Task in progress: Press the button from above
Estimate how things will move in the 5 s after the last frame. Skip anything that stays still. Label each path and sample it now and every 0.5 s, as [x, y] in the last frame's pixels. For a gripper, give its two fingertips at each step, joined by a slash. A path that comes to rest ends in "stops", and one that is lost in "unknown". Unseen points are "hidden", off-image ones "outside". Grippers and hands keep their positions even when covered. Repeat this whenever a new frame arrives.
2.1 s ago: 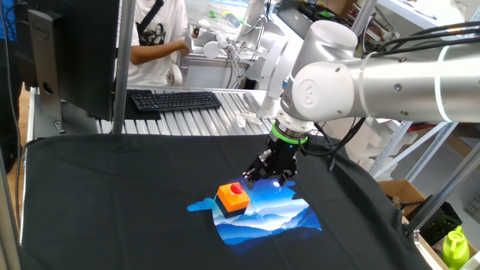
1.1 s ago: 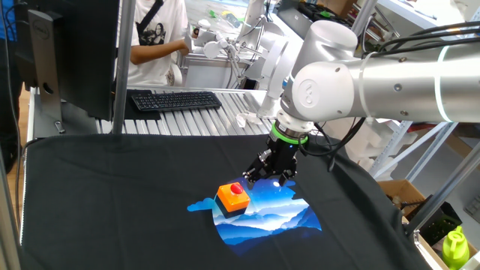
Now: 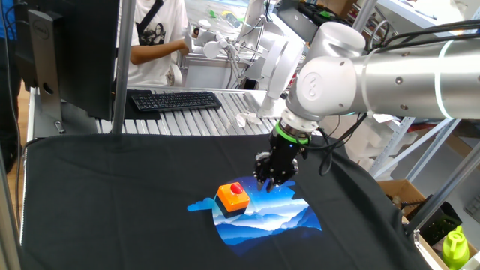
gripper: [256, 189]/[267, 191] [262, 191]/[262, 191] [262, 190]/[262, 190] [261, 190]/[262, 191] [255, 189]/[268, 192] [257, 189]/[267, 192] [261, 191]/[261, 191] [259, 187]/[259, 187] [254, 182]/[254, 182] [250, 181]/[250, 181] [246, 183]/[246, 183]

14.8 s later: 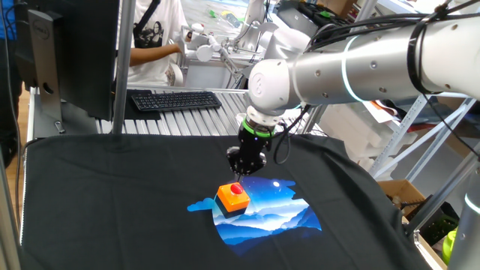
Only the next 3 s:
gripper: [236, 181]/[236, 181] [235, 184]/[235, 184] [235, 187]/[235, 187] [234, 187]/[234, 187] [235, 187]/[235, 187] [239, 173]/[239, 173] [241, 170]/[241, 170]

